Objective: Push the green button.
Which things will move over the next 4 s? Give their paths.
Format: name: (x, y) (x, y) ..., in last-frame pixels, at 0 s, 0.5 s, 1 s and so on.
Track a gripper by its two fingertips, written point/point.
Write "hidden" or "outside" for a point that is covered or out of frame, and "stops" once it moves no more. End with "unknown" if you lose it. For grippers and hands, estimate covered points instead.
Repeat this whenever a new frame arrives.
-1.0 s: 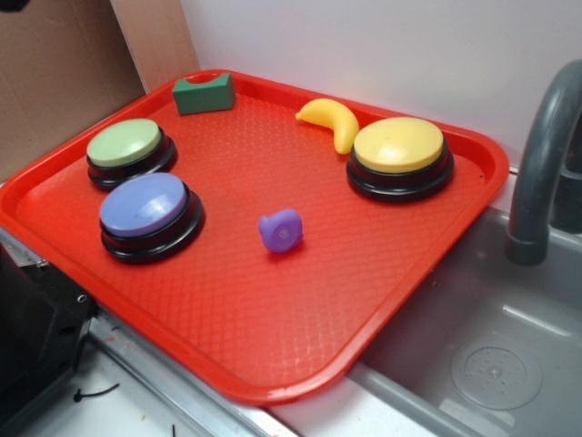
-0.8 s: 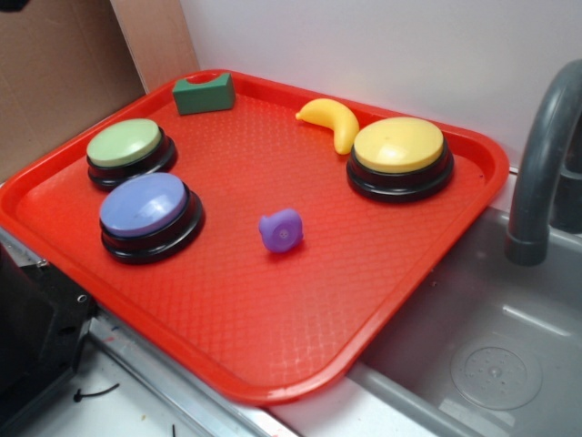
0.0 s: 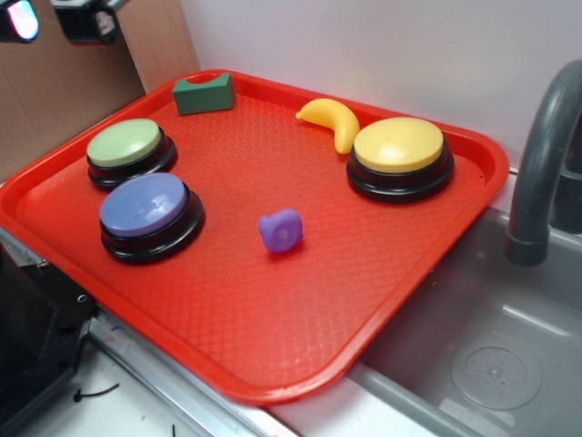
robot's right gripper: (43, 47)/(108, 49) (77, 95)/(142, 94) (112, 131)/(172, 134) (111, 132)/(170, 136) (113, 148)/(172, 154) (103, 132)/(162, 137) (73, 99)/(135, 103) (66, 79)/(130, 84) (69, 53)/(135, 60)

